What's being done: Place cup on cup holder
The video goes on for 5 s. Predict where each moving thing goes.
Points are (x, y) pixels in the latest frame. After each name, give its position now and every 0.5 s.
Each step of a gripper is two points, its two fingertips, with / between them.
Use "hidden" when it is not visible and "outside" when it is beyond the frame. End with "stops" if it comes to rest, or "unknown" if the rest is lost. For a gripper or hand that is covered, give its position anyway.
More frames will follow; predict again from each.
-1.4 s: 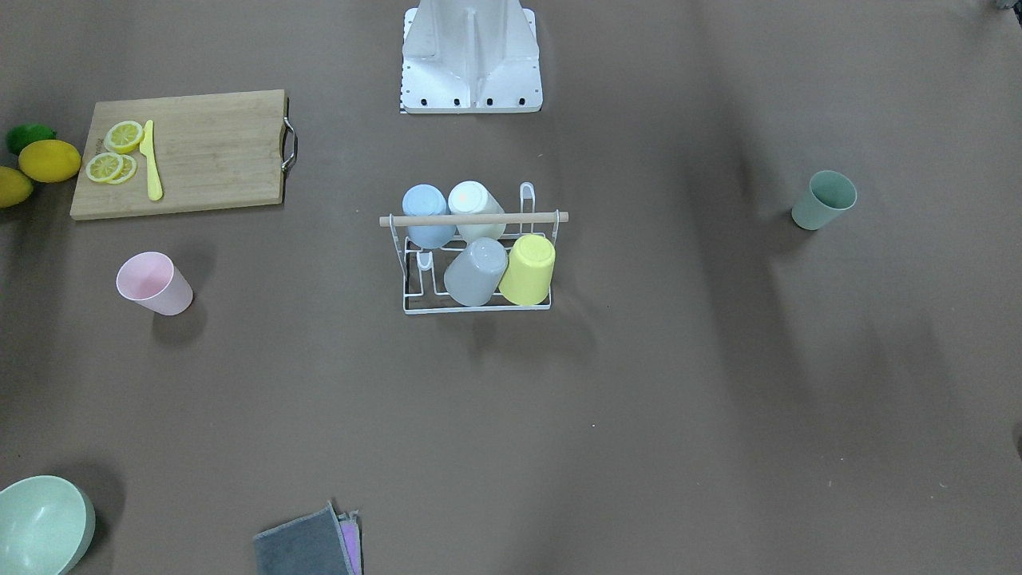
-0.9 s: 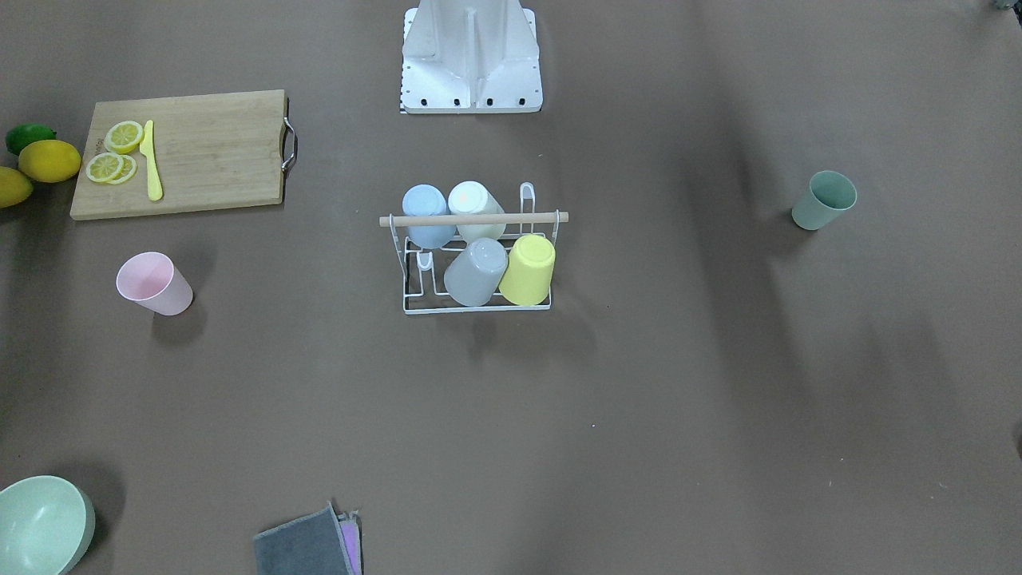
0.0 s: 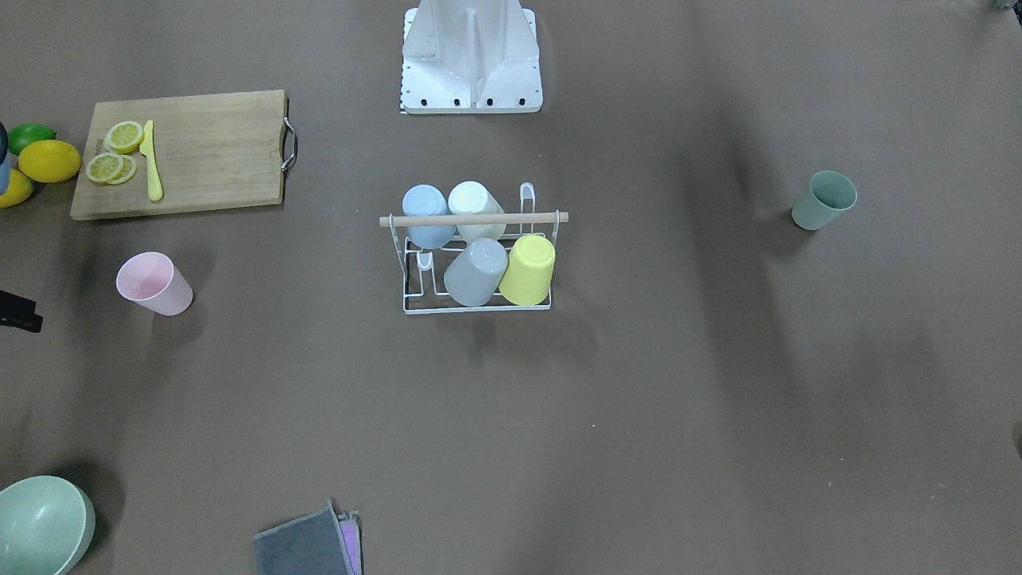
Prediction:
robot's left gripper: outside outside outside outside outside/(987, 347) (983, 292)/(923, 311) (930, 264)/(870, 278) (918, 243)/(859, 253) (893, 233)/(838, 242) (873, 222)/(821, 230) (859, 212)/(808, 219)
robot's right gripper: (38, 327)/outside (95, 344)/(26, 345) (158, 343)/(89, 347) (187, 325)/(125, 334) (184, 317)/(123, 326) (182, 307)/(121, 315) (186, 301)/(126, 308) (187, 298)/(128, 304) (191, 296)/(137, 300) (193, 293)/(142, 296) (190, 289)/(148, 292)

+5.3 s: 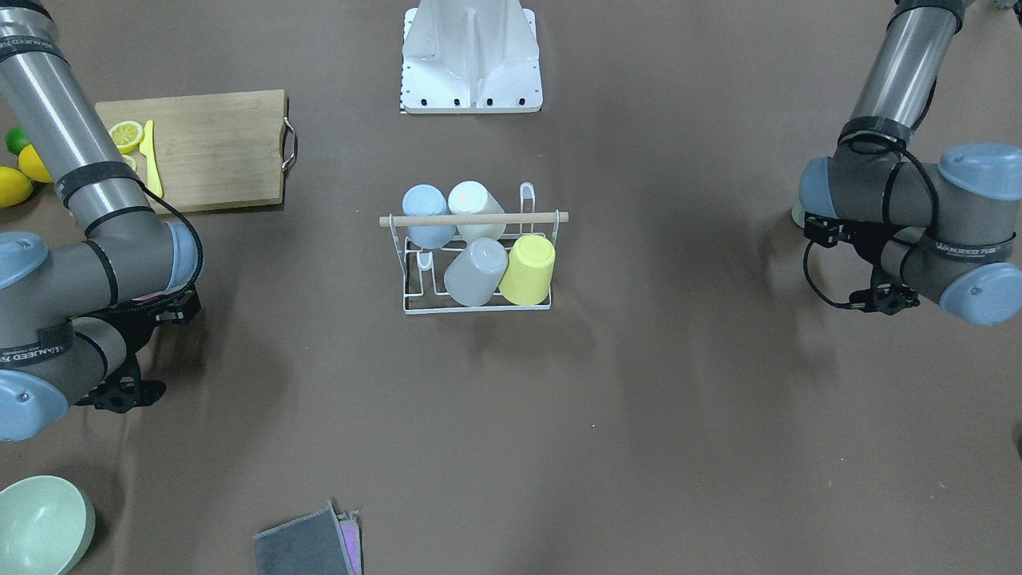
pink cup: hidden hidden (145, 308) (157, 309) (174, 309) (174, 313) (151, 322) (151, 323) (201, 309) (257, 293) (308, 279)
green cup: (824, 200) hidden hidden hidden hidden (883, 264) (890, 324) (903, 370) (913, 354) (892, 317) (823, 268)
robot's left gripper: (857, 209)/(806, 214) (849, 203)/(800, 208) (825, 198)/(789, 201) (817, 200)/(780, 204) (851, 222)/(813, 228) (895, 276)/(858, 285) (900, 329)/(866, 341) (913, 381)/(882, 391) (927, 397)/(894, 388) (935, 357)/(898, 322) (854, 320)/(813, 276)
robot's right gripper: (191, 290)/(149, 293) (183, 299)/(141, 307) (182, 308)/(146, 321) (196, 314)/(169, 332) (217, 309)/(203, 331) (192, 304)/(196, 339) (168, 295)/(185, 350) (166, 289)/(180, 354) (210, 273)/(217, 335) (274, 253)/(280, 305) (328, 242)/(336, 288)

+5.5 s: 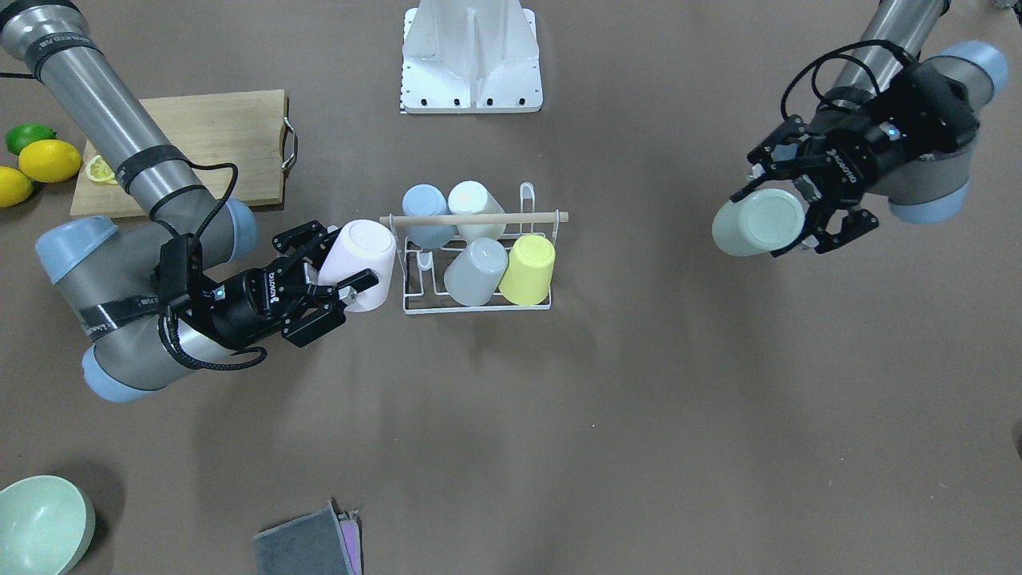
pink cup: (356, 265) (392, 246) (410, 236) (426, 228) (426, 239) (423, 253) (420, 268) stops
green cup: (759, 222) (639, 194) (583, 182) (538, 172) (530, 173) (529, 175) (529, 177) (528, 188) (527, 199) stops
robot's left gripper: (752, 248)/(714, 200) (625, 212)/(590, 174) (556, 194)/(521, 159) (541, 193)/(507, 160) (537, 190)/(504, 158) (537, 195)/(505, 163) (538, 198)/(505, 166) (548, 197)/(503, 153) (564, 197)/(514, 150) (709, 285)/(634, 250) (990, 381)/(888, 375)
robot's right gripper: (371, 227)/(381, 269) (405, 207)/(419, 246) (423, 195)/(439, 232) (429, 195)/(446, 231) (433, 196)/(450, 233) (427, 202)/(442, 239) (415, 203)/(435, 253) (407, 208)/(426, 260) (375, 219)/(395, 280) (326, 271)/(347, 345) (274, 330)/(295, 375)

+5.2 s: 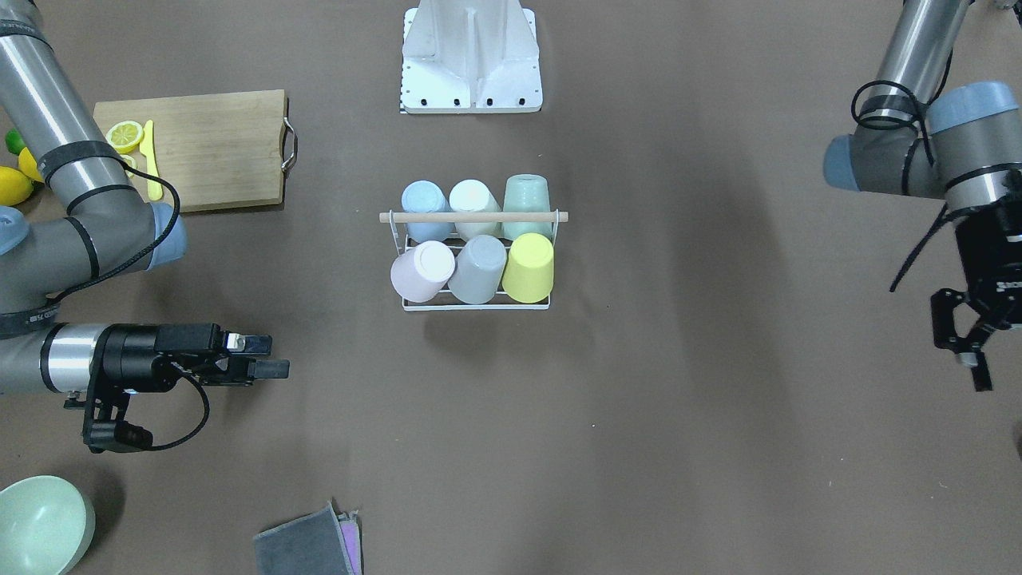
robot's left gripper: outside/(977, 394) outside outside outside outside outside outside outside/(1011, 212) stops
robot's right gripper: (274, 346)/(290, 369) (298, 351)/(288, 340) (269, 291)/(235, 286) (186, 257)/(140, 270) (132, 213)/(88, 237) (81, 197)/(32, 224) outside outside outside outside outside

